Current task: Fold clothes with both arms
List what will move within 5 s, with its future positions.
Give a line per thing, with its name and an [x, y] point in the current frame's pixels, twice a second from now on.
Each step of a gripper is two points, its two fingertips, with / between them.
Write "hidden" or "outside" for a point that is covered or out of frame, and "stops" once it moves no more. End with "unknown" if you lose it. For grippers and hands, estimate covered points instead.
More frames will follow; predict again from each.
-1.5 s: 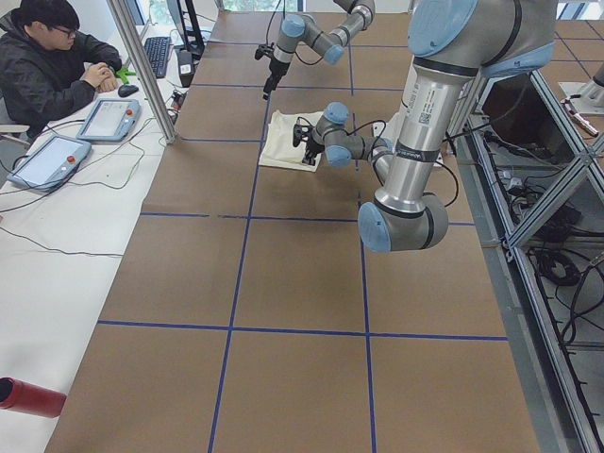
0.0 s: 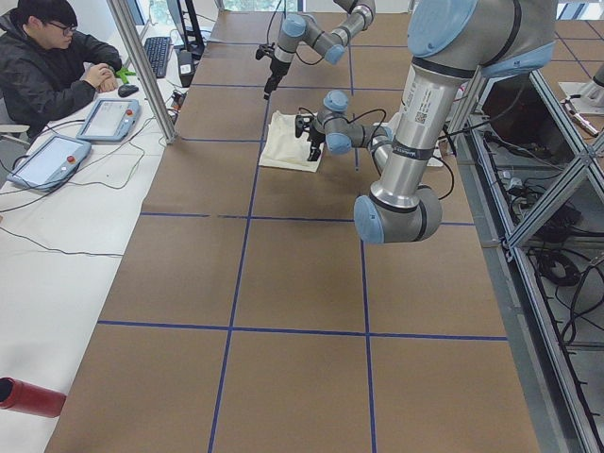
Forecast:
robot's left gripper: [309, 161]/[309, 142] [317, 164]/[317, 146] [318, 159]/[319, 141] [306, 148]/[309, 130] [285, 160]/[295, 144] [260, 197]/[278, 182] [267, 259]/[282, 236] [282, 304]/[296, 274] [290, 323]/[302, 291] [294, 333]/[305, 300] [300, 333]/[308, 299]
robot's right gripper: [266, 100]/[273, 91] [267, 100]/[274, 91] [268, 100]/[274, 91] [270, 95]/[275, 84] [273, 59]/[273, 48] [288, 21]/[284, 12] [312, 10]/[311, 1] [324, 7]/outside stops

